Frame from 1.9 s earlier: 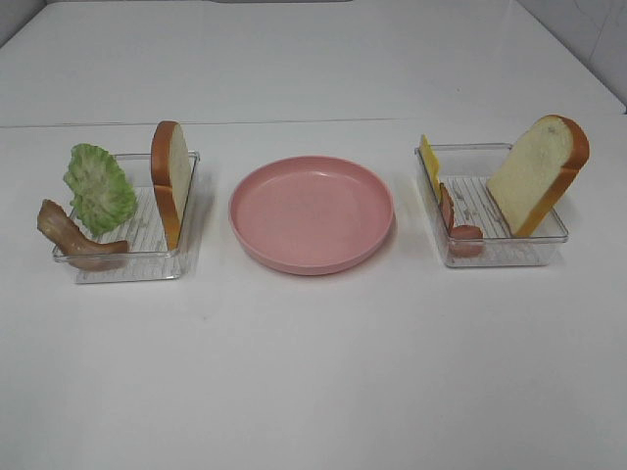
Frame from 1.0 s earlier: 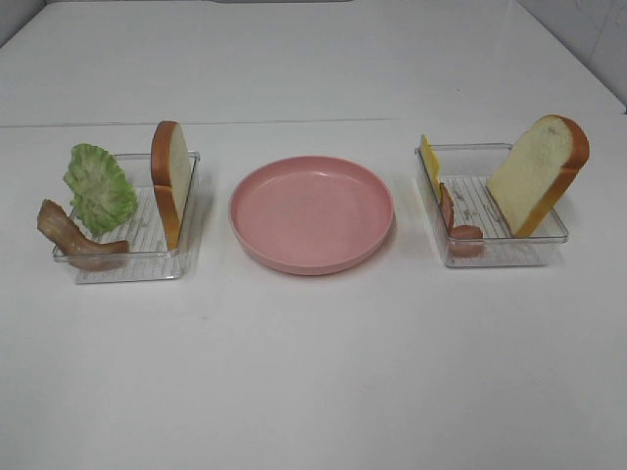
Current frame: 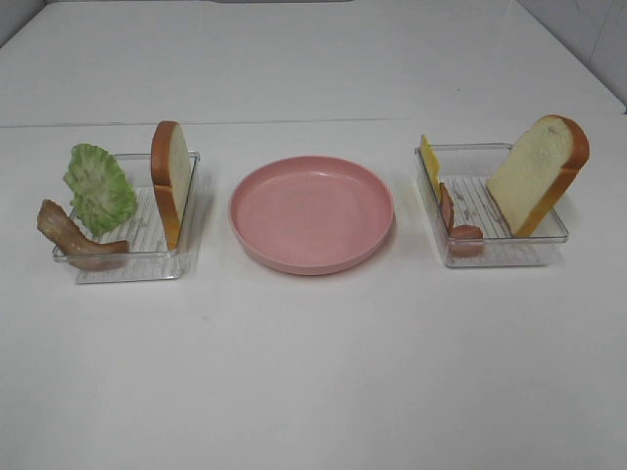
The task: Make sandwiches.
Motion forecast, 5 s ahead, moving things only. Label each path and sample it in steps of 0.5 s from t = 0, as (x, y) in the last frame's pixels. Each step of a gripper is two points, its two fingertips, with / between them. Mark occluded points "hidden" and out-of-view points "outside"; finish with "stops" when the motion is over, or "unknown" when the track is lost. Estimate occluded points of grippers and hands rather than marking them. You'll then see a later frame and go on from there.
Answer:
white bread slice: (170, 184) (170, 184) (170, 184) (170, 184) (170, 184) (170, 184) (170, 184) (170, 184) (166, 183) (161, 163) (176, 111)
left gripper: outside outside outside outside (44, 104)/(120, 97) (91, 122)/(166, 122) (121, 140)/(188, 140) (135, 162)/(187, 164) (146, 156)/(171, 160) (138, 133)/(163, 137) (144, 78)/(170, 81)

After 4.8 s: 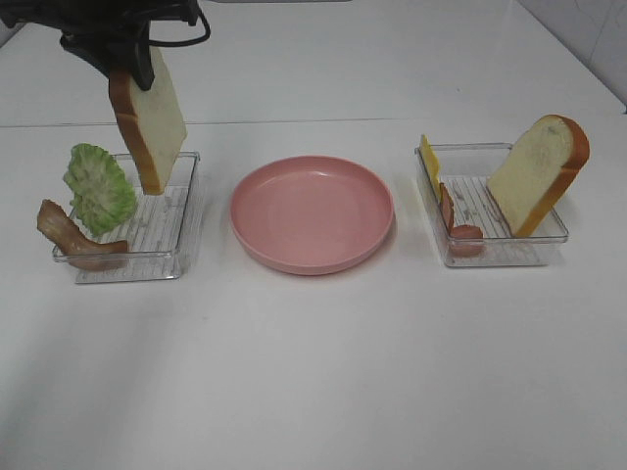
white bread slice: (148, 119) (219, 99) (258, 129) (294, 162) (321, 191) (319, 203) (316, 211) (310, 219) stops
left gripper: (120, 83)/(146, 89) (180, 69)/(206, 69) (218, 103)/(243, 99) (255, 141)/(278, 134) (279, 171)/(309, 157) (272, 185)/(322, 161) (263, 193)/(315, 180) (230, 157)/(284, 157) (178, 79)/(236, 84) (57, 66)/(118, 71) (11, 97)/(72, 100)

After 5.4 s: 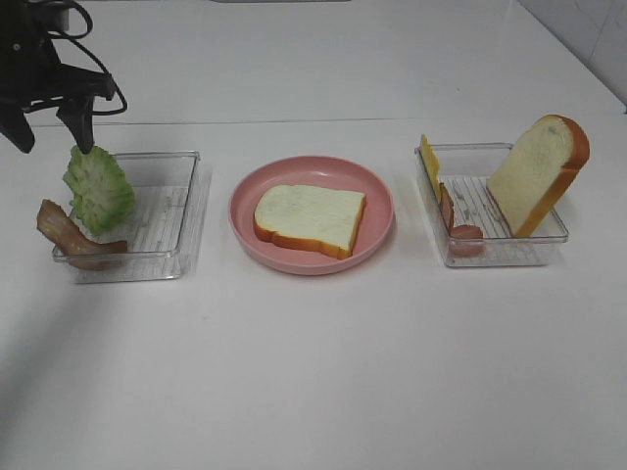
green lettuce leaf: (99, 189) (99, 189) (99, 189) (103, 178) (140, 118) (237, 52) (304, 100) (363, 155) (344, 171) (326, 187) (314, 203)
left gripper: (26, 152)/(86, 153) (49, 179)/(99, 179) (69, 174)/(88, 177) (81, 164)/(87, 165) (123, 105)/(129, 105) (223, 41)/(229, 36) (293, 89)/(299, 83) (355, 143)/(361, 136) (333, 158)/(339, 153) (310, 172)/(317, 169) (270, 181)/(309, 178)

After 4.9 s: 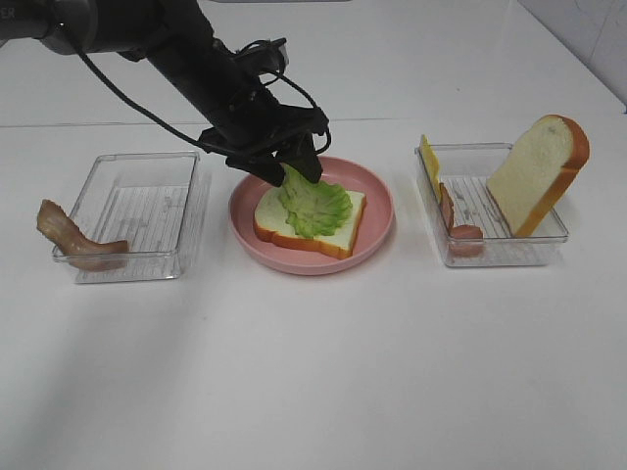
left gripper: (279, 185)/(316, 182) (212, 152)/(261, 147) (144, 119)/(205, 112) (70, 83)/(139, 82) (7, 107)/(79, 112) (0, 176)/(48, 177) (0, 199)/(56, 199) (5, 224)/(73, 224) (26, 225)/(62, 225) (42, 225)/(53, 225) (46, 225)/(52, 225)

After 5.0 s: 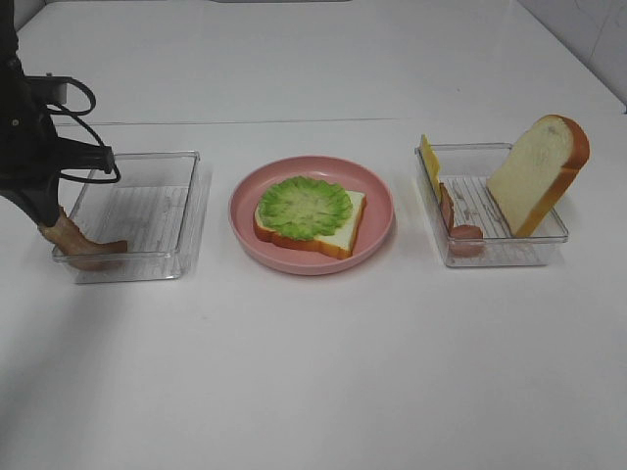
brown bacon strip: (78, 238) (90, 219) (152, 162) (221, 165) (291, 169) (342, 176) (318, 197) (295, 215) stops
left gripper: (46, 225)/(52, 225) (65, 201)/(71, 201) (140, 140)/(147, 135) (211, 146)/(217, 140) (281, 151)/(288, 145) (329, 159)/(337, 152) (283, 177)/(301, 170) (236, 189)/(266, 182) (179, 124)/(228, 123) outside outside

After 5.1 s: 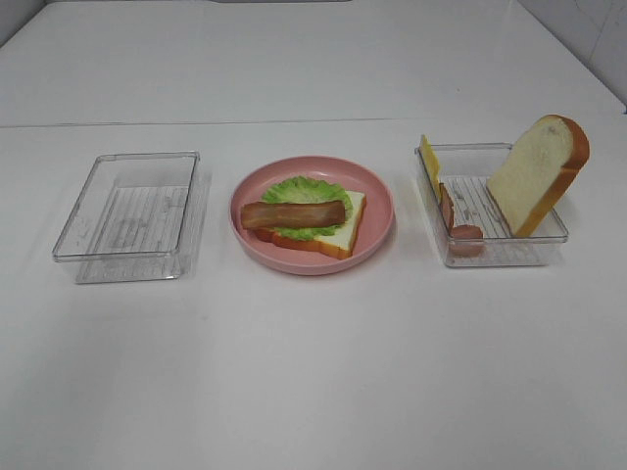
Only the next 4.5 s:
right gripper: outside outside outside outside outside outside outside (498, 110)/(556, 120) (449, 155)/(497, 158) (430, 186)/(474, 188)

